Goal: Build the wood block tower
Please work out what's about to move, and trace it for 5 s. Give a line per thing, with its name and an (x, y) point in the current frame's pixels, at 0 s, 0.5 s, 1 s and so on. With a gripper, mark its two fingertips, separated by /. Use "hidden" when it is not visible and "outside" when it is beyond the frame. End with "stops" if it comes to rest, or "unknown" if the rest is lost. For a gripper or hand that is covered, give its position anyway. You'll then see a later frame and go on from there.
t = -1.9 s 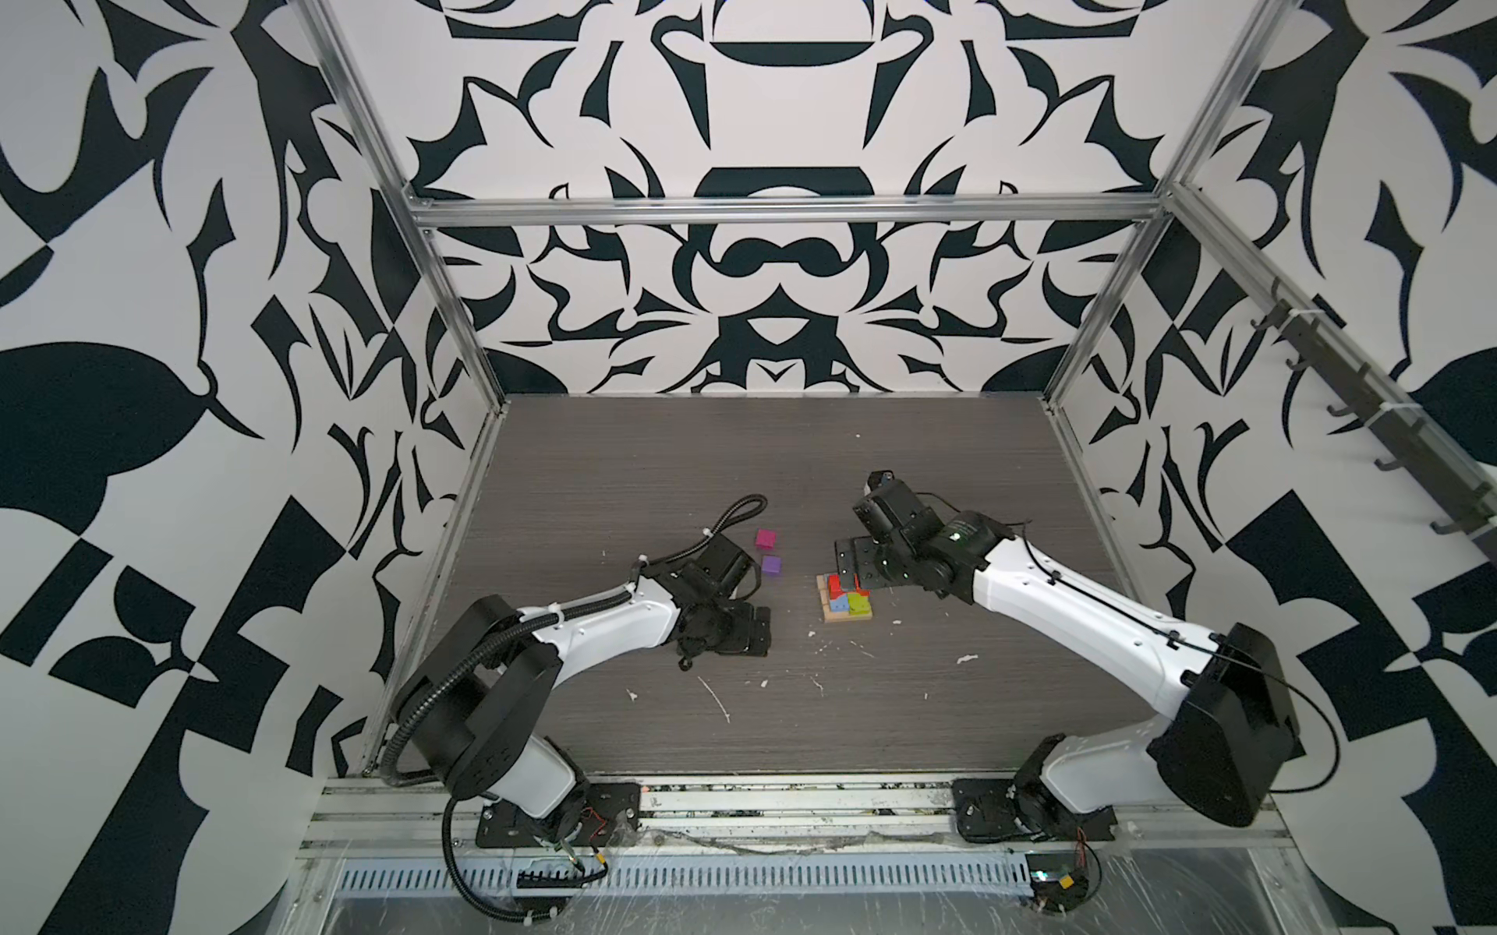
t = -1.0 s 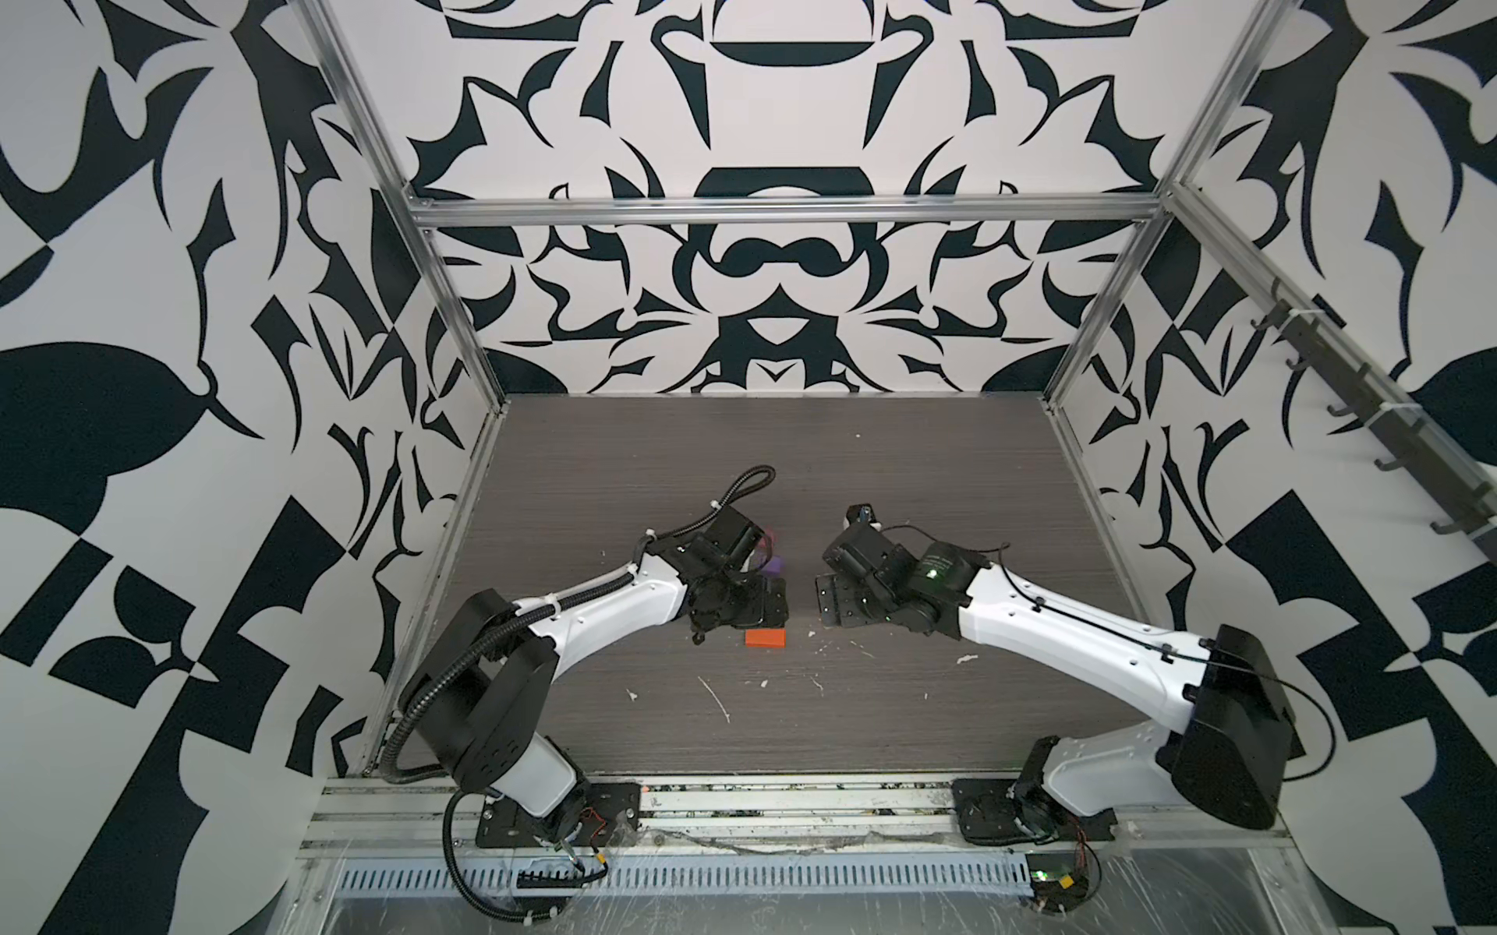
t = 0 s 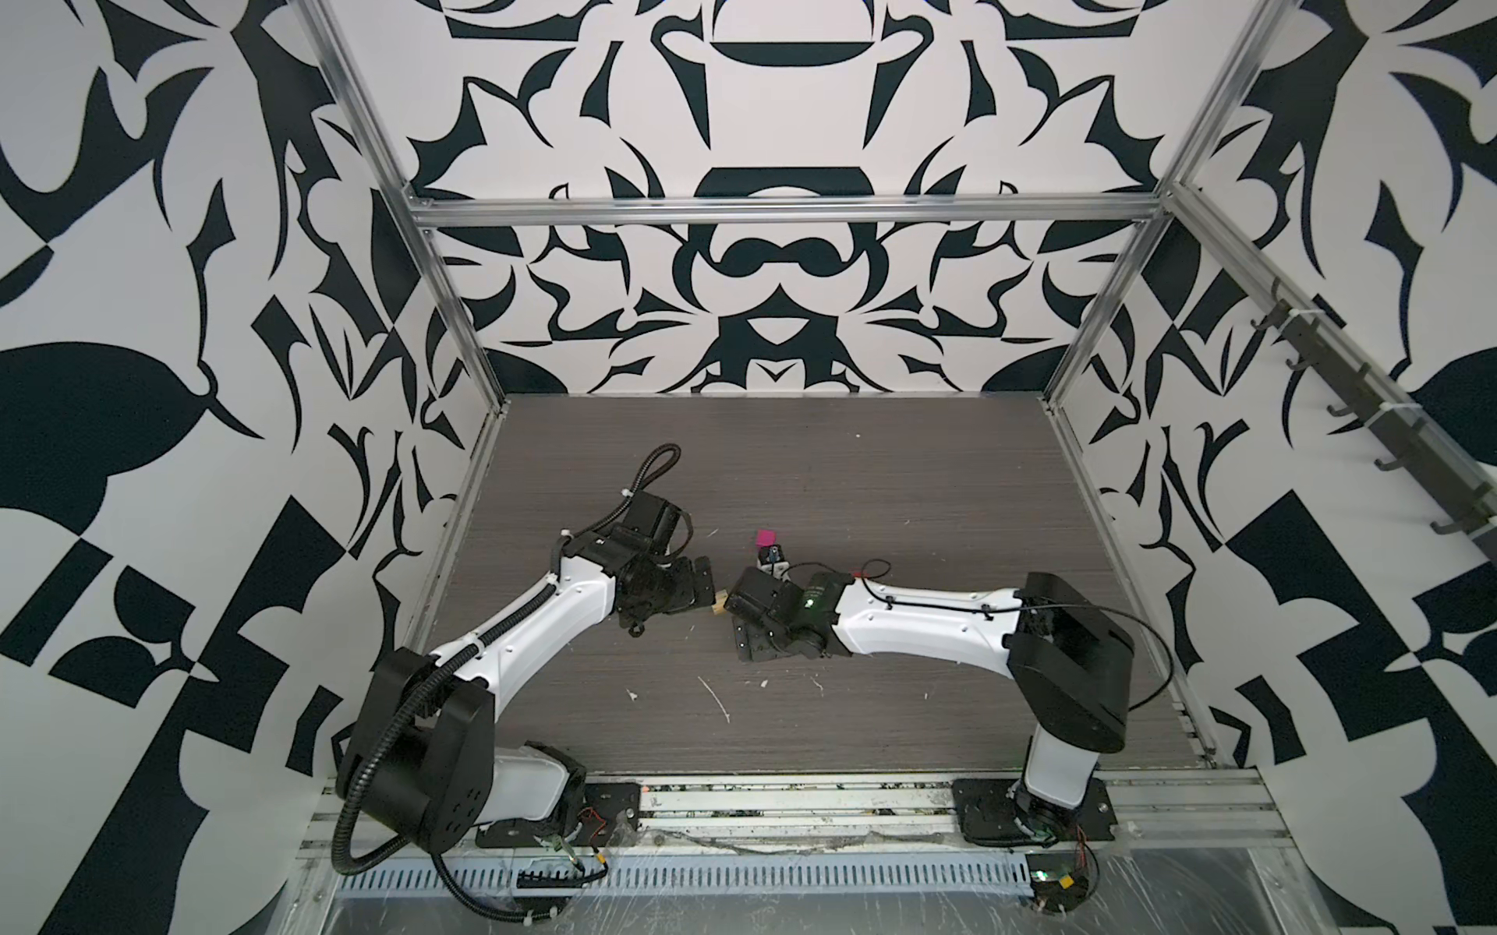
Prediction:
robot's right gripper: (746, 636)/(798, 627) (740, 643)/(788, 637) (733, 638)/(776, 632) (738, 638)/(775, 632) (745, 638)/(780, 630) (765, 603)/(801, 596) (810, 571)/(848, 568) (834, 566)/(871, 563) (832, 576)/(867, 572) stops

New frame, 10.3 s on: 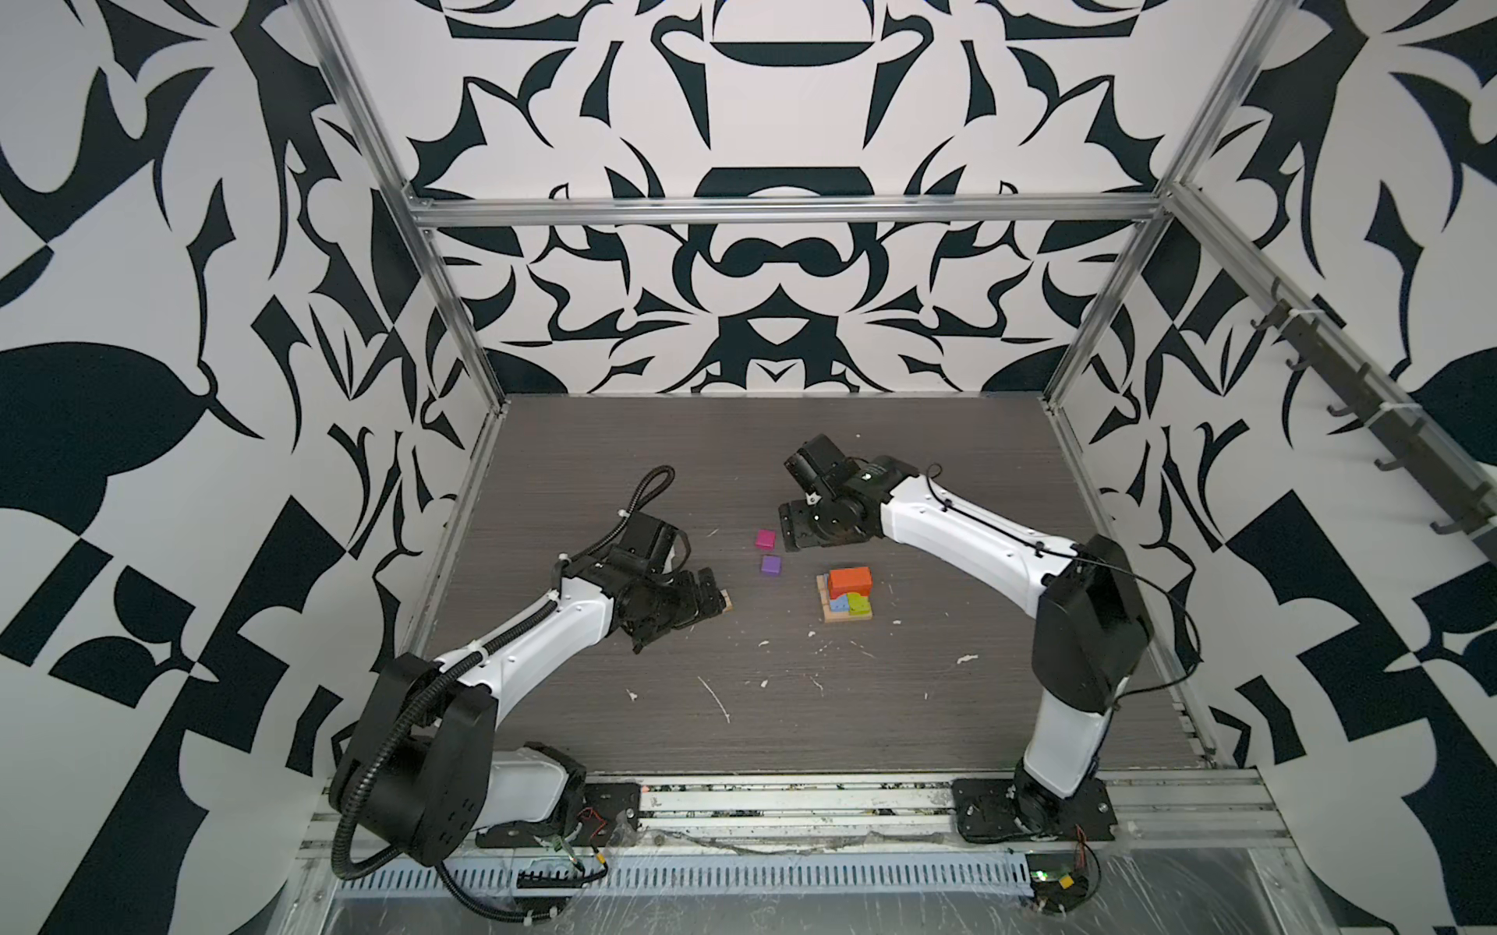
robot's left gripper: (670, 627)/(723, 603) (670, 628)/(723, 604) (670, 633)/(723, 609) (673, 630)/(725, 606) (677, 630)/(729, 606) (678, 630)/(731, 606) (680, 626)/(732, 603) (692, 617)/(743, 598) (703, 610)/(753, 594) (718, 598)/(766, 585) (729, 591)/(775, 578)
robot's right gripper: (786, 535)/(832, 529) (753, 538)/(795, 534) (746, 542)/(782, 540) (742, 540)/(773, 539) (749, 541)/(769, 539) (752, 540)/(768, 539) (755, 522)/(770, 521) (774, 519)/(790, 517) (808, 542)/(824, 540) (828, 565)/(844, 562) (843, 572)/(859, 569)

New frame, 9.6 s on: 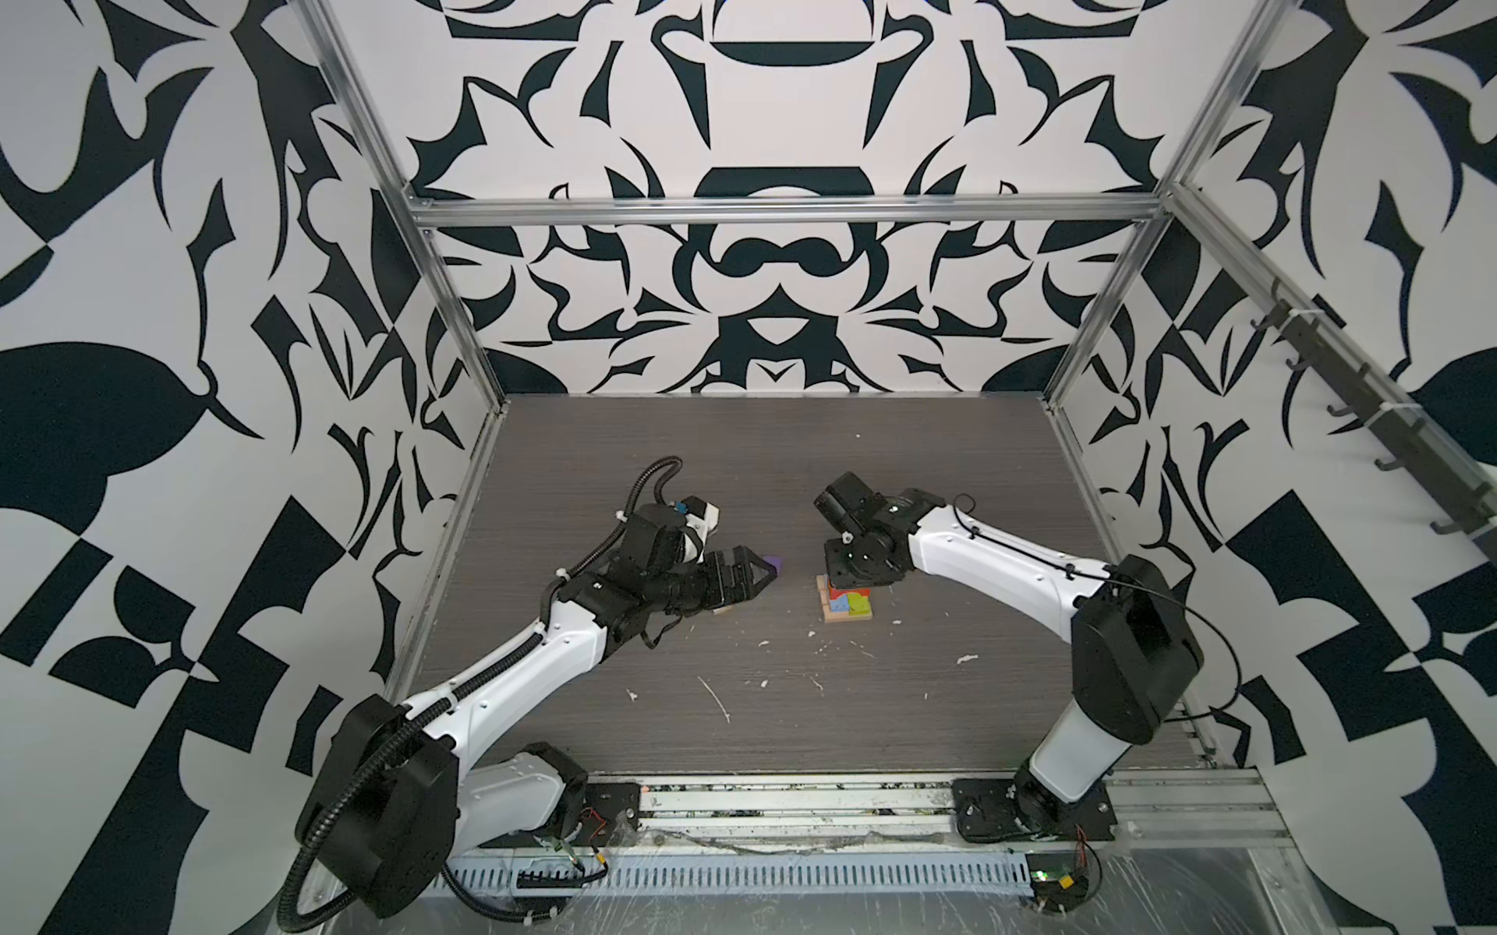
robot's left gripper: (732, 588)/(776, 574) (732, 588)/(776, 574) (732, 588)/(776, 574) (728, 588)/(774, 573) (714, 596)/(762, 579) (706, 597)/(756, 580) stops
robot's right gripper: (839, 575)/(861, 573) (838, 571)/(861, 569) (836, 570)/(862, 568) (839, 558)/(871, 555) (794, 543)/(830, 538) (750, 556)/(789, 549) (747, 562)/(779, 557) (751, 559)/(781, 557) stops

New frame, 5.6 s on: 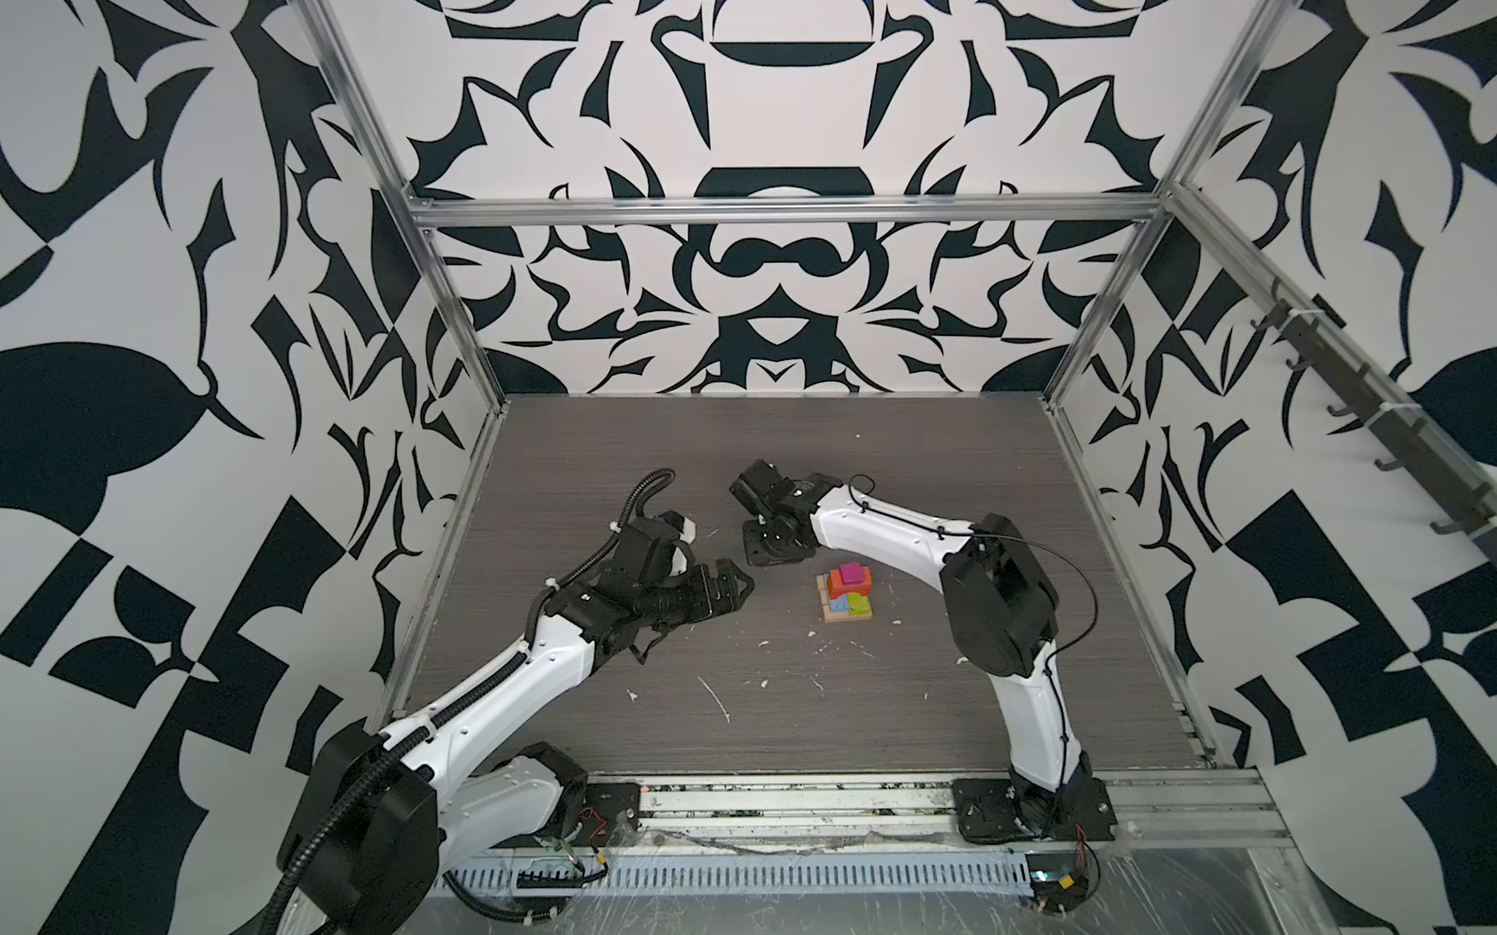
robot's right gripper: (759, 553)/(775, 551) (762, 537)/(778, 535) (779, 531)/(796, 528) (811, 546)/(828, 544) (837, 562)/(853, 560) stops

